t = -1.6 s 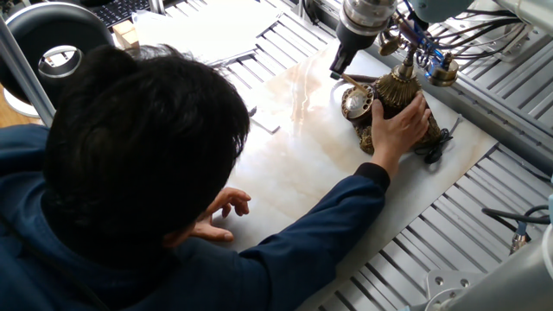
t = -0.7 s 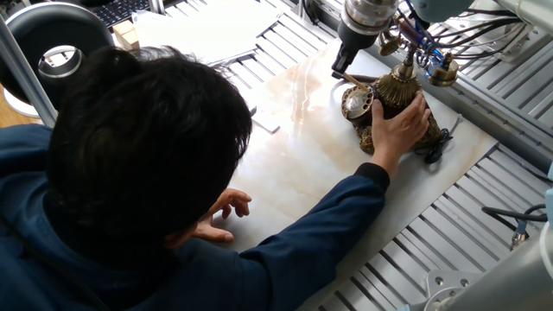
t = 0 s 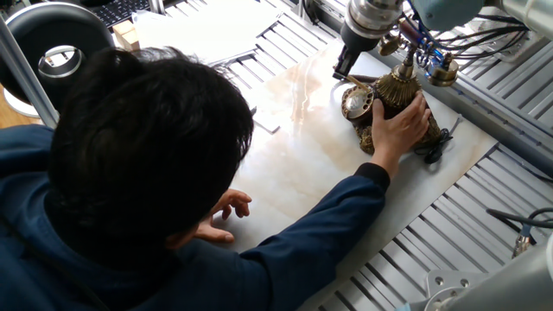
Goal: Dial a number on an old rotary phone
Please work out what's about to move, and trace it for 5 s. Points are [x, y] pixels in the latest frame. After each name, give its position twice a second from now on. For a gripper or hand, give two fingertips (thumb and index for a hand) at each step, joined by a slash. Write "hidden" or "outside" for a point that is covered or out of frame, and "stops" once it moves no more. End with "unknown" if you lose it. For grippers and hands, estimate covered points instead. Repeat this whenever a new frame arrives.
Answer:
wooden stick: [356, 84] [356, 84] [355, 85] [355, 85] [353, 86] [350, 87] [348, 91] [347, 93] [344, 96] [340, 100] [336, 103]
hand on the left: [233, 238]/[251, 200] [233, 238]/[251, 200] [233, 238]/[251, 200] [233, 238]/[251, 200] [233, 239]/[251, 201] [233, 239]/[251, 201] [234, 240]/[252, 203] [228, 224]/[253, 204] [228, 225]/[254, 205] [229, 229]/[254, 205] [232, 235]/[254, 206]
hand on the right: [378, 100]/[420, 93] [381, 101]/[420, 93] [385, 102]/[420, 93] [386, 102]/[420, 93] [386, 102]/[420, 93] [386, 102]/[420, 93] [385, 97]/[420, 92] [386, 73]/[420, 68] [386, 74]/[419, 70] [387, 75]/[418, 74] [387, 76]/[418, 78]
gripper: [336, 77]/[337, 76] [333, 80]/[334, 79] [340, 80]/[340, 79] [342, 80]/[342, 80] [343, 83]/[343, 83] [341, 87]/[342, 87] [338, 89]/[339, 88] [336, 90]/[337, 89] [334, 93]/[334, 92] [328, 98]/[329, 97] [323, 101]/[324, 100]

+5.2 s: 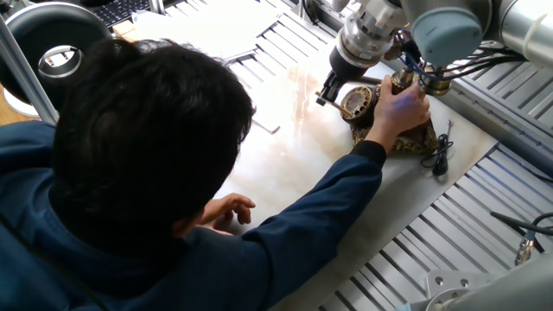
wooden stick: [334, 105] [330, 105] [328, 105] hidden [349, 83] [359, 80] [364, 83] [371, 90] [373, 92] [368, 95] [353, 99]
hand on the left: [232, 235]/[255, 206] [234, 237]/[255, 206] [235, 238]/[256, 206] [235, 238]/[256, 206] [236, 238]/[257, 208] [239, 241]/[257, 211] [239, 239]/[257, 212] [239, 237]/[254, 215] [239, 238]/[255, 218] [237, 237]/[251, 225] [232, 232]/[241, 235]
hand on the right: [387, 77]/[417, 79] [387, 78]/[416, 80] [387, 78]/[416, 81] [387, 78]/[416, 81] [387, 78]/[416, 83] [385, 115]/[423, 117] [311, 170]/[327, 168] [267, 248]/[276, 247] [270, 248]/[277, 247] [273, 244]/[281, 242] [273, 230]/[283, 230]
gripper: [322, 102]/[322, 101] [317, 103]/[318, 102] [316, 103]/[316, 103] [317, 99]/[317, 99] [329, 85]/[329, 84] [338, 77]/[338, 76] [348, 83]/[348, 83] [352, 87]/[353, 87] [355, 90]/[356, 90] [356, 91]/[356, 90] [335, 98]/[336, 97]

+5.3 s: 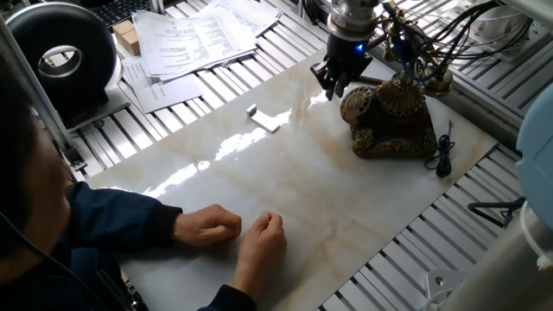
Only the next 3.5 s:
gripper: [323, 98]/[340, 93] [329, 91]/[330, 90] [345, 78]/[346, 77] [343, 79]/[344, 78] [338, 85]/[339, 84] [337, 89]/[338, 89] [334, 94]/[335, 94] [330, 101]/[330, 101]

